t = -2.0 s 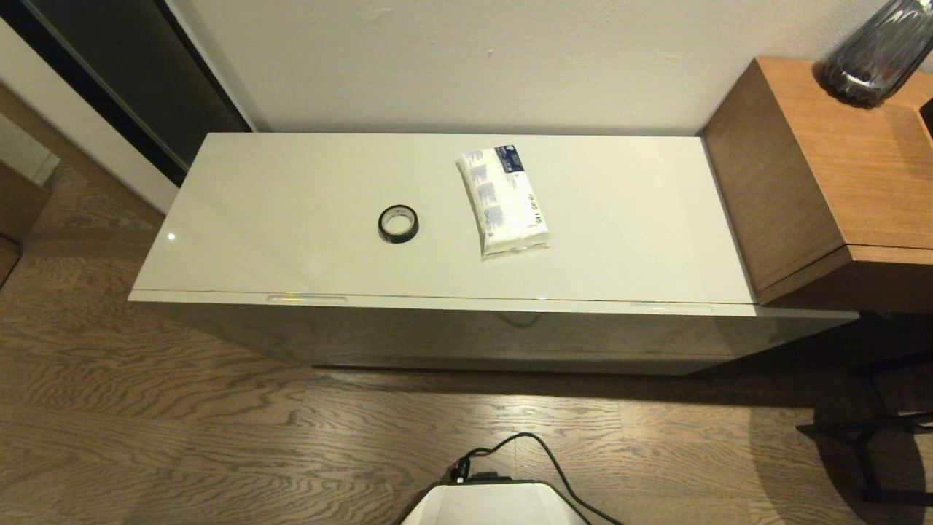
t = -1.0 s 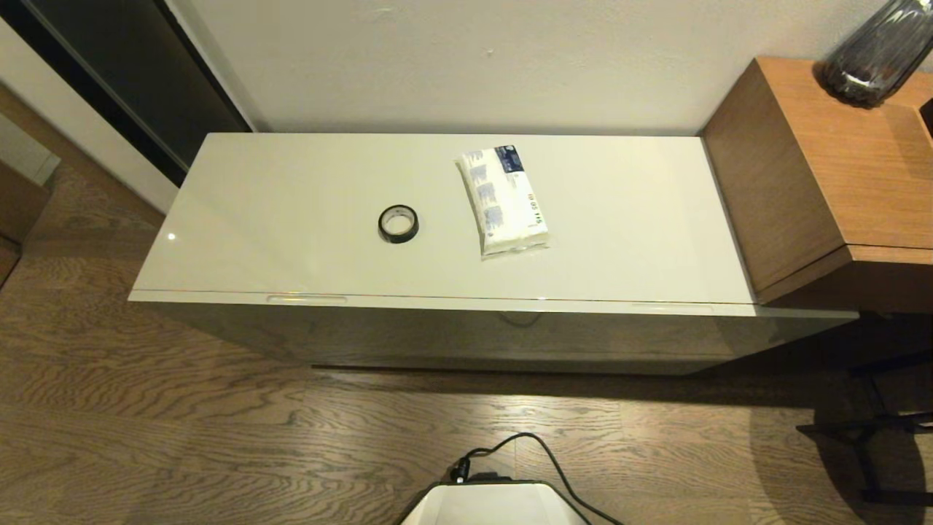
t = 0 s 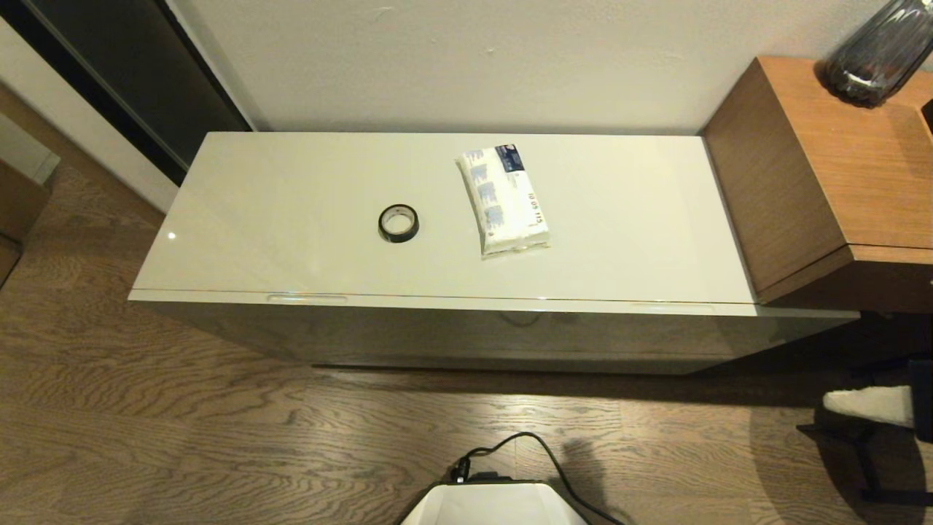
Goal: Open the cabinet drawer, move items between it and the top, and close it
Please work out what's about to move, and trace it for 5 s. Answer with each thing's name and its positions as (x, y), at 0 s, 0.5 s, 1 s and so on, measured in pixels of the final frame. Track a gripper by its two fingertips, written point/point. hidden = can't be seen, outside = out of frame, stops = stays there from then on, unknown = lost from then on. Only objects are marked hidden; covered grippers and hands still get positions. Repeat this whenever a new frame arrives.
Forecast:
white cabinet drawer: (493, 321) (493, 321) (493, 321) (493, 321) (493, 321) (493, 321) (493, 331) (492, 367) (491, 399) (491, 413) (491, 413)
robot's right gripper: (830, 414)/(832, 414) (730, 344)/(732, 344) (678, 327)/(680, 328) (672, 322)/(674, 323) (665, 310)/(667, 311) (660, 338)/(662, 339) (656, 366)/(657, 366) (685, 411)/(687, 412) (810, 468)/(812, 469) outside outside

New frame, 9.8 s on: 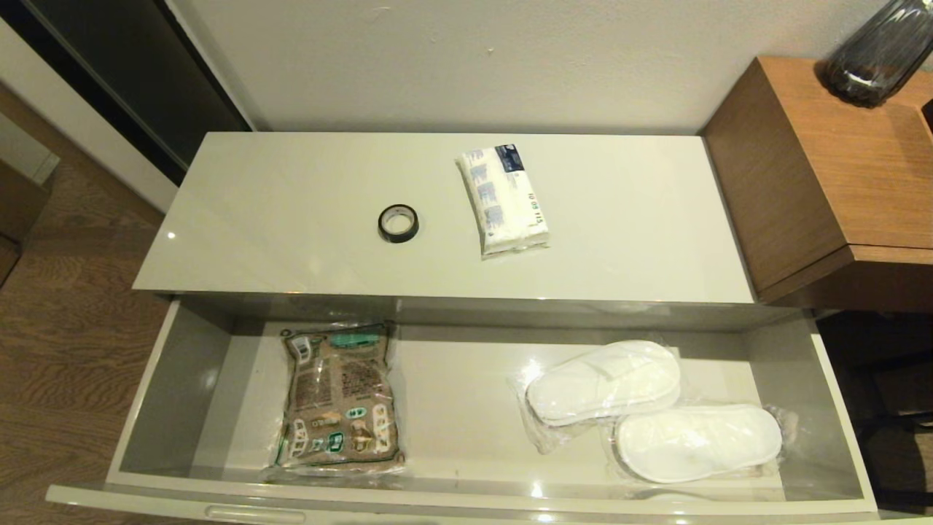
robot's left gripper: outside (8, 484)/(12, 484) (237, 263)/(239, 262) (342, 234)/(356, 232) (356, 225)/(395, 233) (365, 208)/(414, 223) (384, 202)/(437, 220) (376, 203)/(431, 222) (377, 210)/(431, 230) (387, 213)/(420, 225) (376, 202)/(411, 211)

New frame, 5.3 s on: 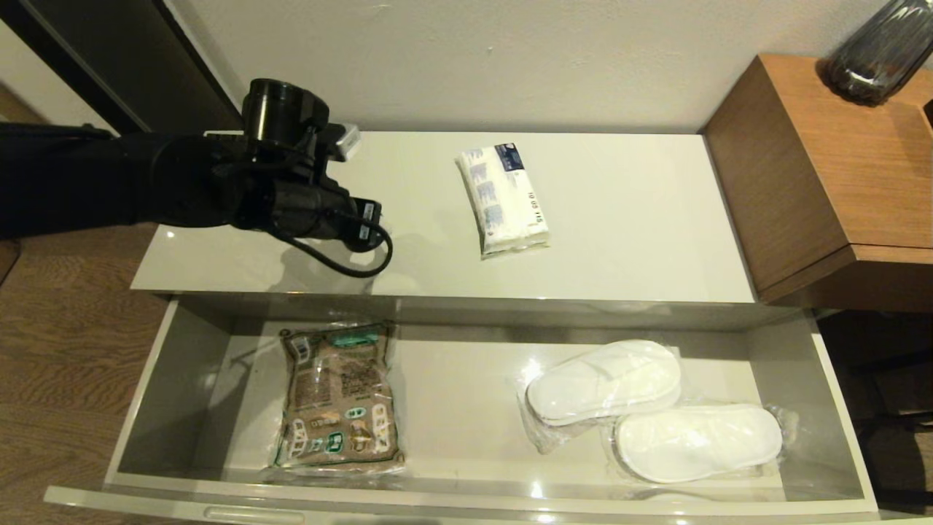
robot's left gripper: (353, 222)/(391, 229) (304, 375)/(344, 382) (307, 400)/(343, 402) (308, 391)/(343, 392) (310, 387)/(344, 388) (308, 386)/(348, 388) (294, 368)/(349, 371) (277, 382)/(348, 394) (278, 331)/(328, 341) (355, 202)/(358, 201) (439, 182)/(465, 170)

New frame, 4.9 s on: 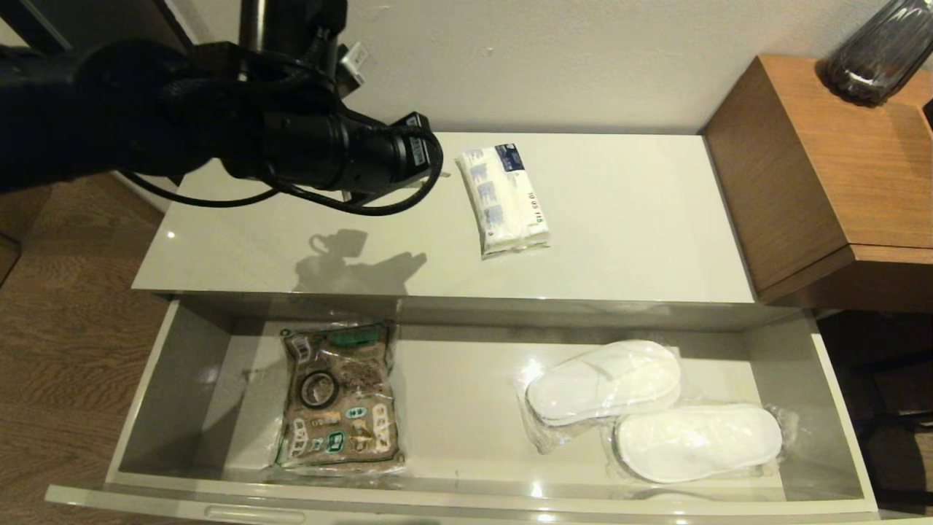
white and blue tissue pack: (504, 201) (504, 201) (504, 201) (504, 201) (504, 201) (505, 201) (505, 199) (498, 209) (484, 233) (462, 240) (398, 358)
robot's left gripper: (429, 176)/(450, 166) (486, 217)/(535, 206) (482, 239)/(539, 237) (475, 223)/(536, 223) (473, 210)/(536, 214) (484, 217)/(545, 226) (501, 220)/(529, 224) (503, 225)/(515, 227) (481, 268)/(494, 270) (455, 256)/(470, 258) (384, 371)/(400, 376)

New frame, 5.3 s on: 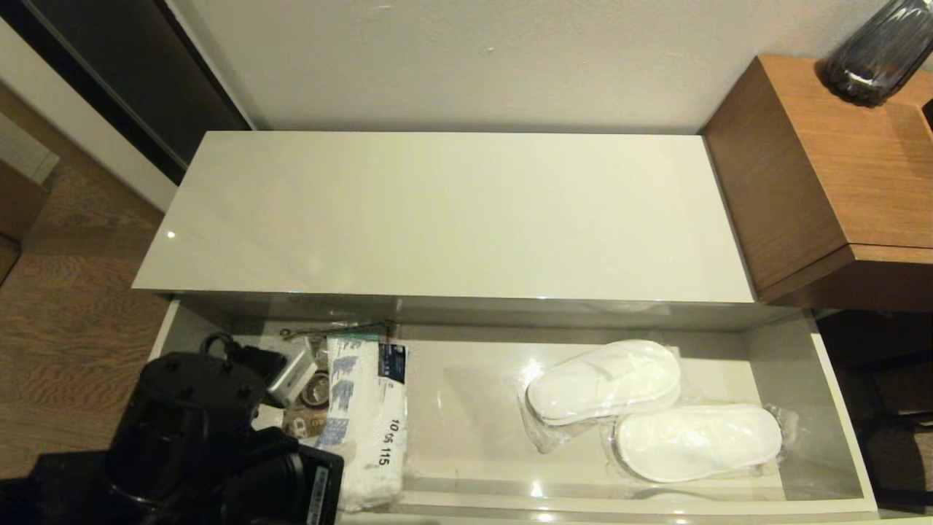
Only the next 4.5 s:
white and blue tissue pack: (362, 424) (402, 419) (456, 423) (495, 423) stops
robot's left gripper: (343, 448)/(358, 453) (389, 436)/(403, 440) (470, 432)/(483, 436) (486, 424)/(519, 438) (433, 419)/(490, 440) (260, 451)/(308, 455) outside outside outside outside

